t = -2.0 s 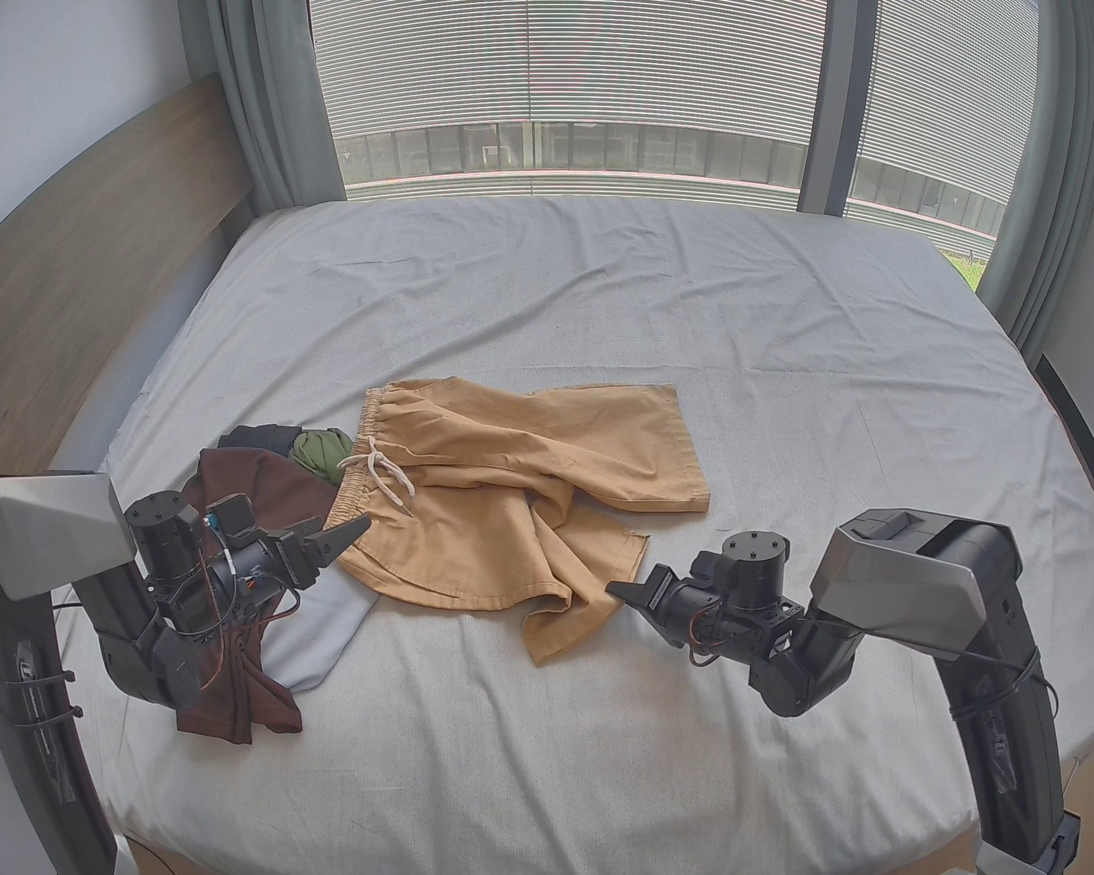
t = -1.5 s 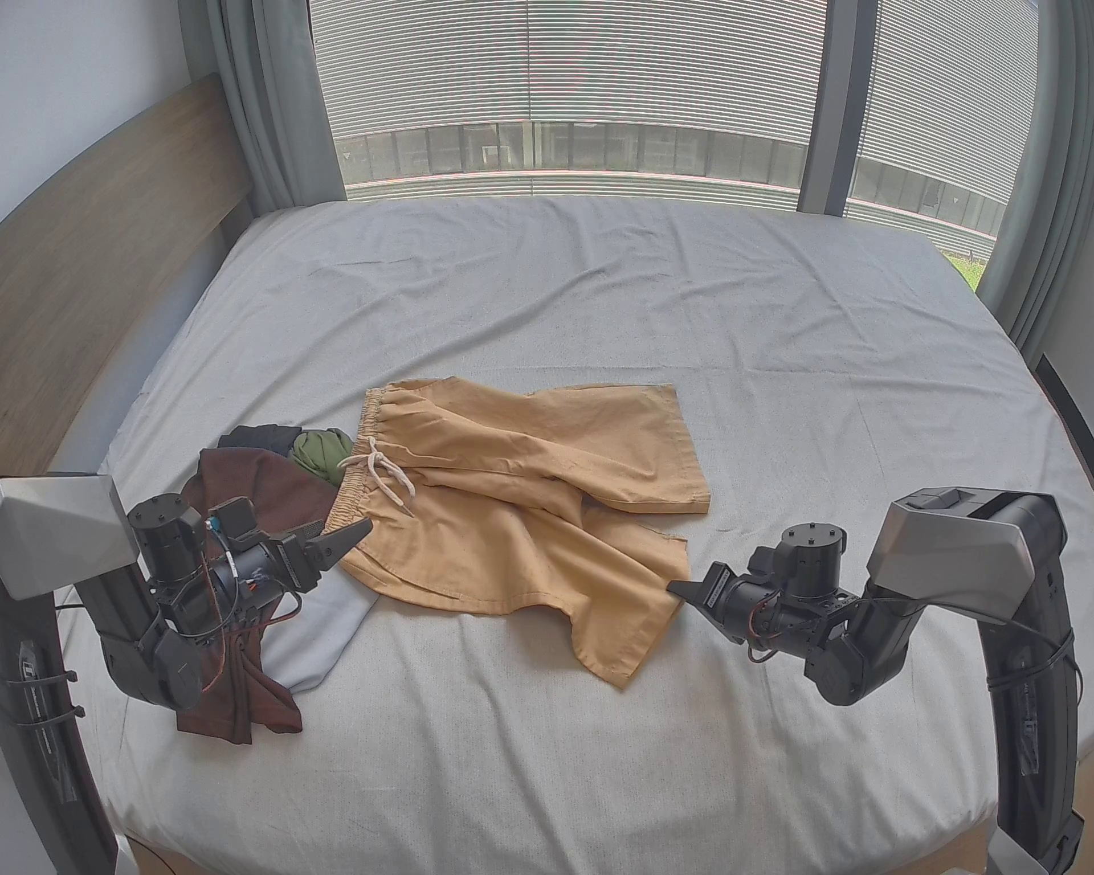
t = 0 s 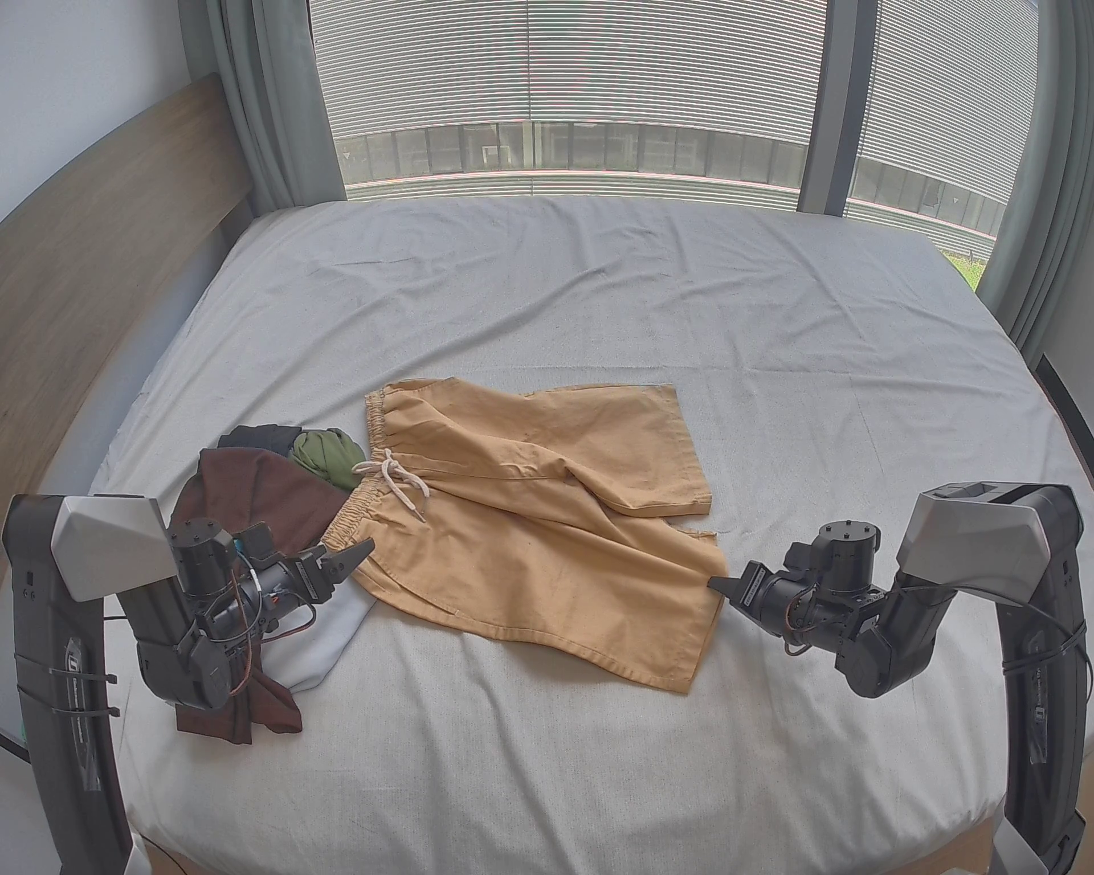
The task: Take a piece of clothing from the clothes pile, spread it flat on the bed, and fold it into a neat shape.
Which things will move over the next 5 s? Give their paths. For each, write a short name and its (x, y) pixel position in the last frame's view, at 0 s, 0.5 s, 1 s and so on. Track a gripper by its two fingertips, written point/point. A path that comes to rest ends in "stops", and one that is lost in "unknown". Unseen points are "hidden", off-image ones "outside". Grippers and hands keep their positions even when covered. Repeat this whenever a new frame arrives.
tan drawstring shorts: (538, 516) (538, 516) (538, 516) (538, 516) (538, 516) (538, 516) (538, 520) (538, 540) (535, 558) (535, 570) (536, 578)
robot's left gripper: (322, 546)/(369, 542) (322, 552)/(369, 541) (326, 535)/(373, 521) (348, 524)/(351, 523) (345, 525)/(349, 524) (344, 525)/(348, 524) (342, 532)/(346, 531) (328, 576)/(332, 575) (304, 622)/(308, 622) (306, 653)/(310, 653) (311, 673)/(315, 673)
robot's right gripper: (713, 577)/(715, 579) (699, 551)/(737, 579) (699, 549)/(737, 577) (694, 579)/(736, 599) (653, 643)/(701, 655) (638, 664)/(689, 676) (674, 668)/(677, 669) (705, 672)/(708, 673) (714, 691)/(717, 691) (720, 709)/(724, 710) (726, 720)/(729, 720)

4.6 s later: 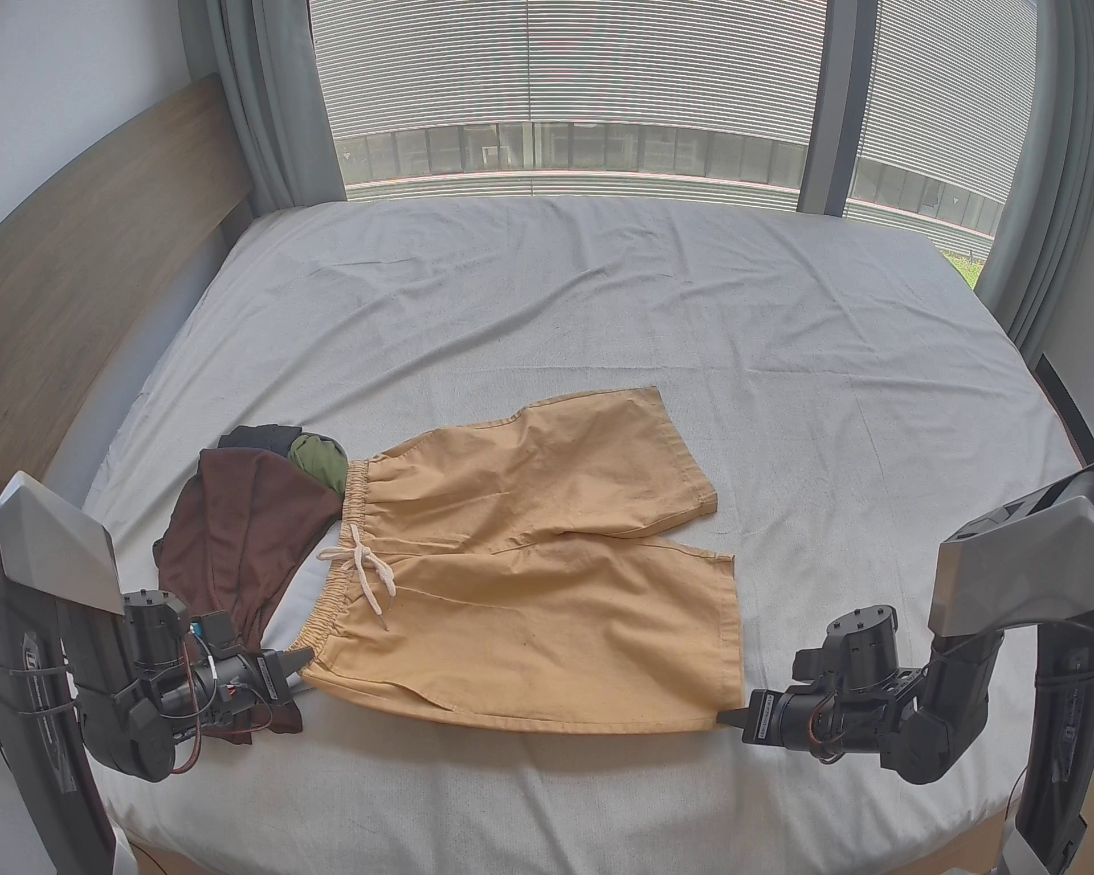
tan drawstring shorts: (535, 573) (537, 579) (538, 586) (538, 593) (538, 596) (533, 578) (530, 543) (541, 509) (551, 493) stops
robot's left gripper: (305, 653)/(309, 653) (311, 675)/(315, 675) (312, 691)/(317, 691) (314, 702)/(318, 703) (311, 706)/(316, 707) (307, 635)/(311, 635) (311, 546)/(315, 545) (307, 528)/(311, 527) (305, 528)/(310, 527) (299, 511)/(303, 509) (305, 511)/(310, 509)
robot's right gripper: (721, 712)/(724, 712) (726, 721)/(729, 721) (730, 724)/(733, 724) (736, 728)/(740, 729) (741, 737)/(744, 737) (738, 673)/(741, 674) (741, 559)/(743, 560) (756, 459)/(759, 460) (762, 399)/(765, 401) (764, 385)/(766, 387) (754, 383)/(757, 384)

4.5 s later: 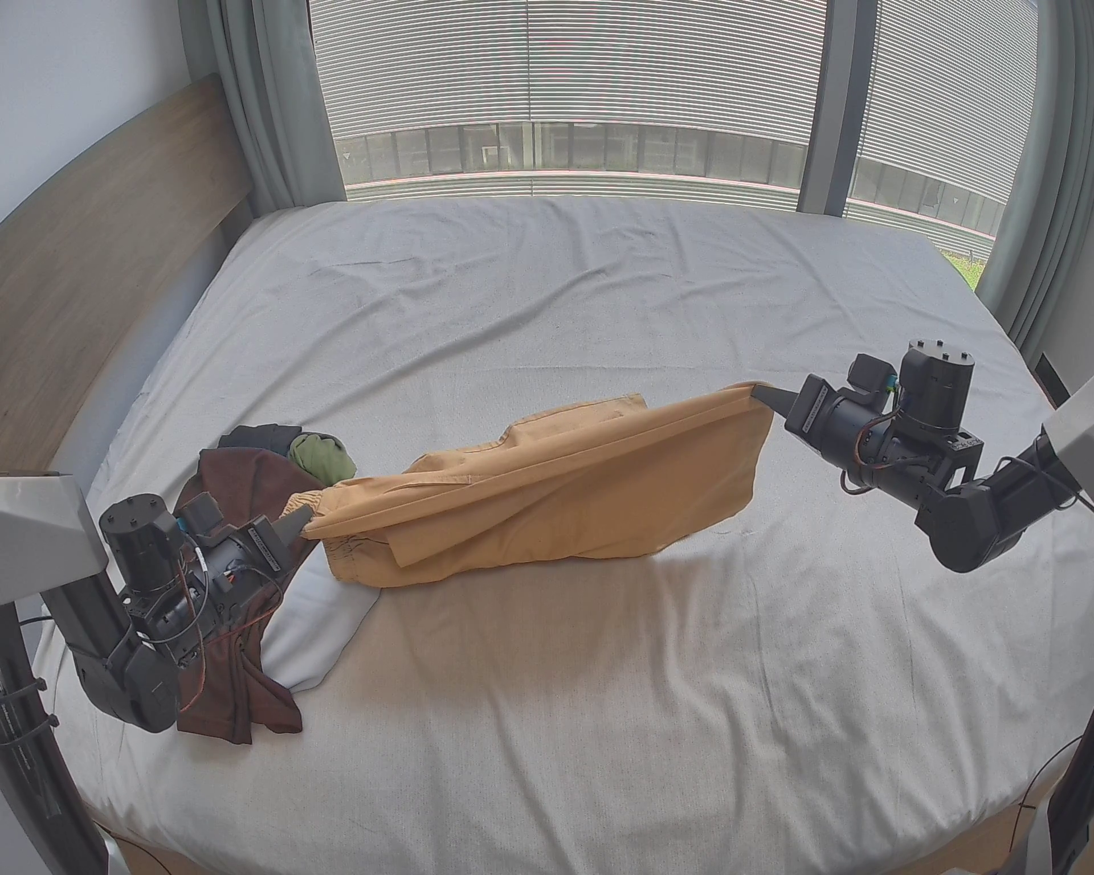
tan drawstring shorts: (552, 487) (547, 489) (544, 485) (541, 485) (537, 488) (532, 491) stops
robot's left gripper: (299, 511)/(303, 509) (305, 511)/(310, 509) (309, 497)/(313, 494) (314, 489)/(318, 486) (319, 483)/(322, 481) (320, 474)/(324, 471) (297, 479)/(340, 446) (281, 469)/(322, 431) (292, 486)/(339, 465) (297, 494)/(349, 481) (298, 498)/(350, 485)
robot's right gripper: (764, 385)/(766, 387) (754, 383)/(757, 384) (745, 374)/(748, 376) (724, 371)/(726, 373) (702, 374)/(704, 376) (689, 376)/(692, 377) (661, 353)/(700, 377) (661, 390)/(706, 417) (662, 461)/(710, 490) (650, 519)/(700, 544) (646, 526)/(695, 550)

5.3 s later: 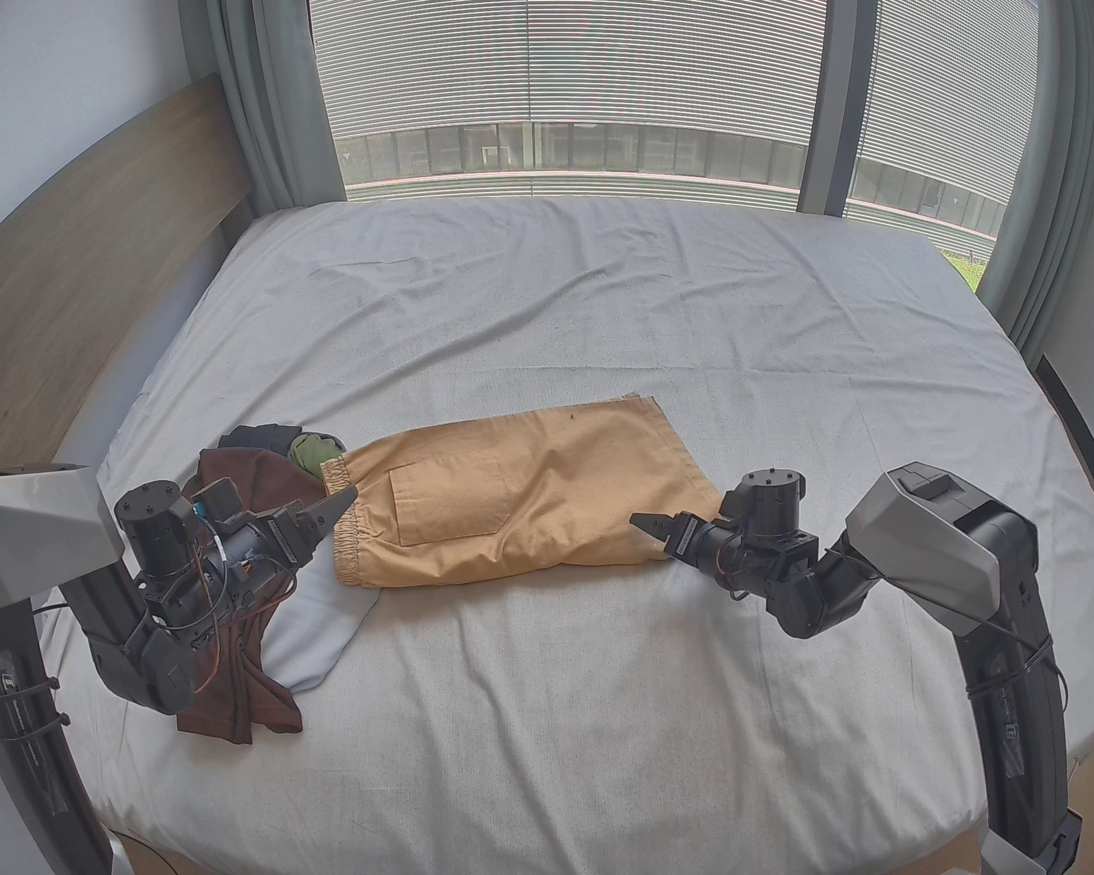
tan drawstring shorts: (528, 492) (528, 492) (528, 492) (543, 507) (562, 525) (586, 547) (615, 574) (622, 585) stops
robot's left gripper: (300, 502)/(352, 490) (300, 503)/(351, 491) (300, 505)/(351, 492) (299, 506)/(350, 493) (300, 509)/(351, 496) (302, 515)/(353, 502) (303, 517)/(354, 504) (304, 519)/(356, 506) (307, 523)/(358, 511) (326, 545)/(379, 534) (368, 586)/(421, 576)
robot's right gripper: (636, 516)/(686, 541) (618, 493)/(665, 521) (630, 507)/(650, 519) (647, 519)/(650, 521) (671, 537)/(674, 538) (715, 572)/(718, 573) (754, 606)/(758, 607) (755, 622)/(761, 623) (699, 679)/(762, 681) (639, 693)/(703, 687) (673, 549)/(724, 557)

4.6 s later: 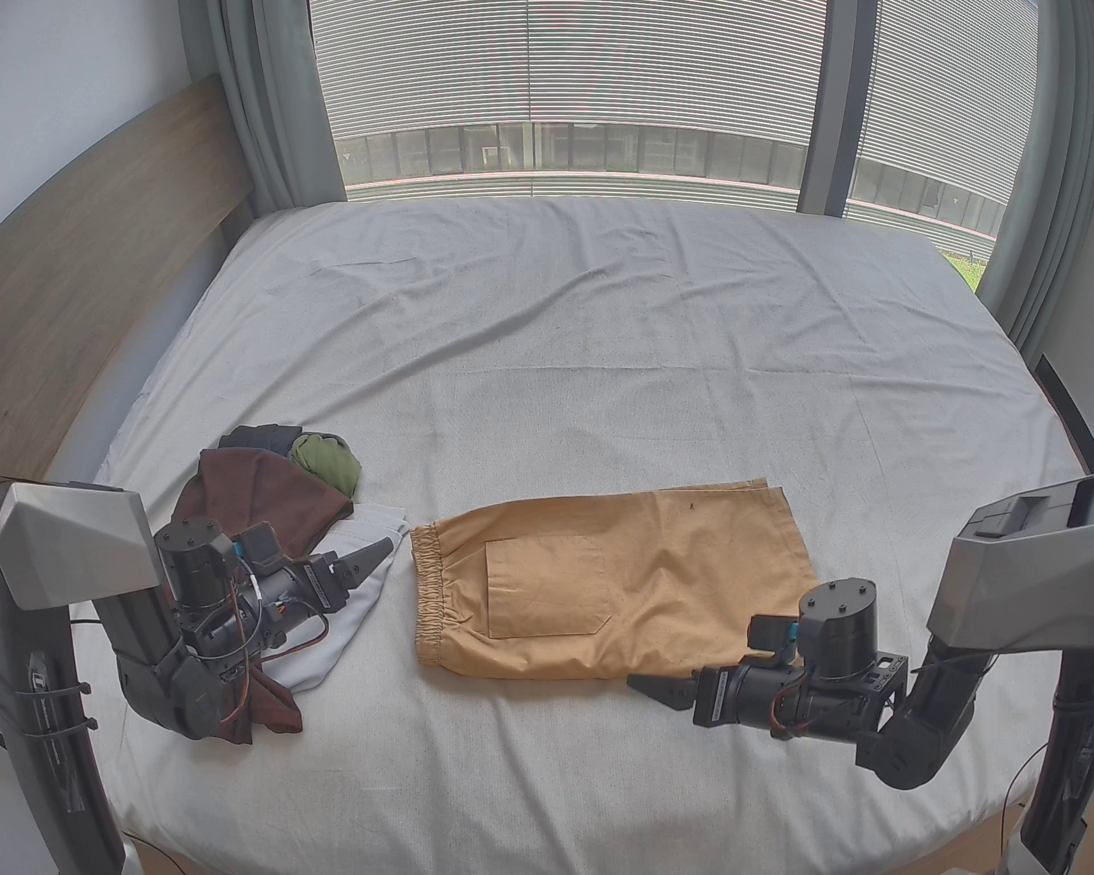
tan drawstring shorts: (622, 588) (622, 588) (622, 588) (622, 588) (622, 588) (622, 588) (621, 589) (594, 594) (561, 598) (557, 602) (591, 598)
robot's left gripper: (333, 552)/(386, 542) (375, 595)/(428, 585) (402, 621)/(454, 609) (416, 643)/(468, 630) (443, 636)/(491, 614) (442, 618)/(491, 594) (459, 607)/(466, 603) (416, 606)/(423, 602) (367, 593)/(373, 589) (386, 584)/(393, 580) (467, 558)/(475, 555)
robot's right gripper: (632, 676)/(696, 671) (687, 533)/(737, 544) (718, 510)/(765, 525) (719, 507)/(766, 523) (718, 507)/(764, 522) (718, 507)/(764, 522) (717, 509)/(763, 524) (714, 517)/(760, 531) (704, 529)/(752, 542) (705, 527)/(751, 538) (710, 519)/(756, 532)

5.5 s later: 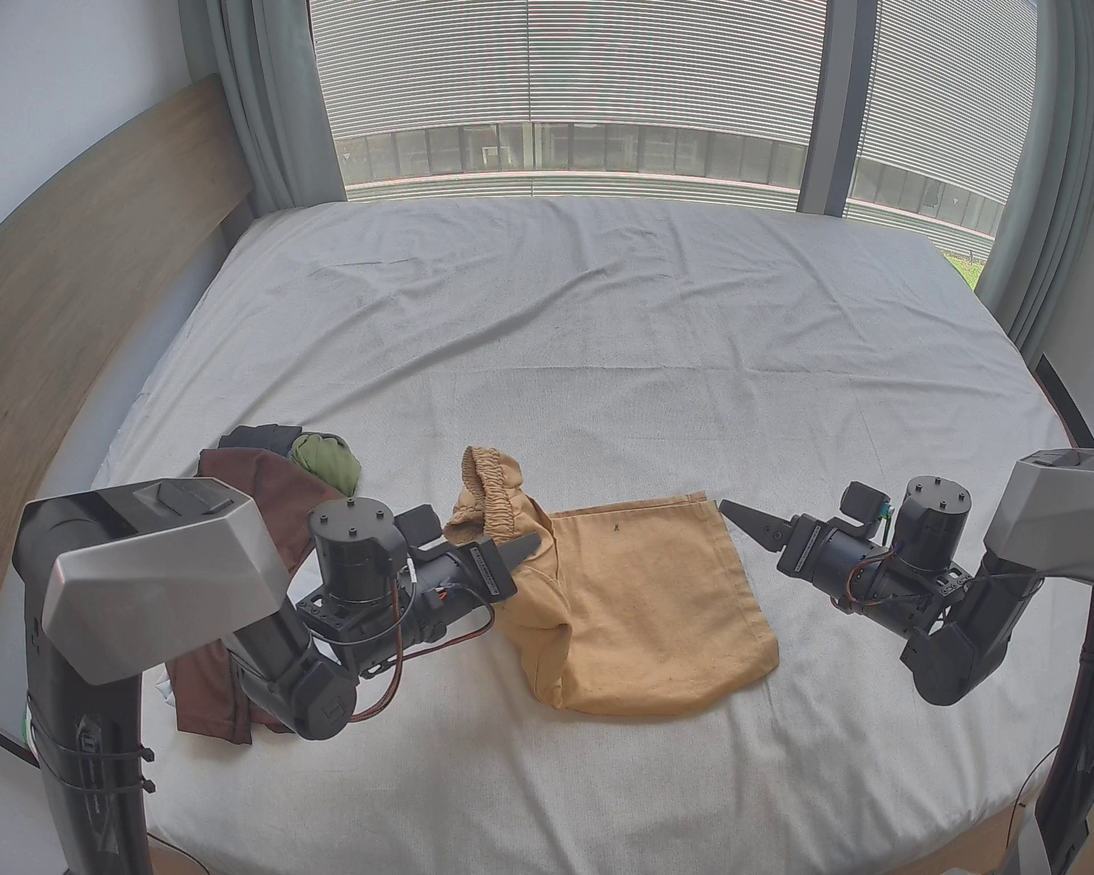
tan drawstring shorts: (615, 593) (631, 590) (648, 593) (656, 593) (658, 598) (659, 603) stops
robot's left gripper: (526, 539)/(534, 536) (576, 530)/(585, 528) (627, 544)/(636, 541) (668, 543)/(677, 540) (680, 560)/(689, 557) (679, 565)/(688, 562) (654, 575)/(720, 557) (614, 576)/(681, 556) (517, 566)/(584, 552) (435, 540)/(500, 535) (420, 554)/(482, 549)
robot's right gripper: (726, 501)/(770, 516) (740, 488)/(783, 506) (754, 477)/(796, 497) (763, 468)/(804, 489) (764, 467)/(806, 488) (764, 468)/(806, 489) (764, 469)/(805, 490) (759, 482)/(801, 502) (752, 503)/(794, 522) (742, 553)/(792, 560) (740, 601)/(791, 608)

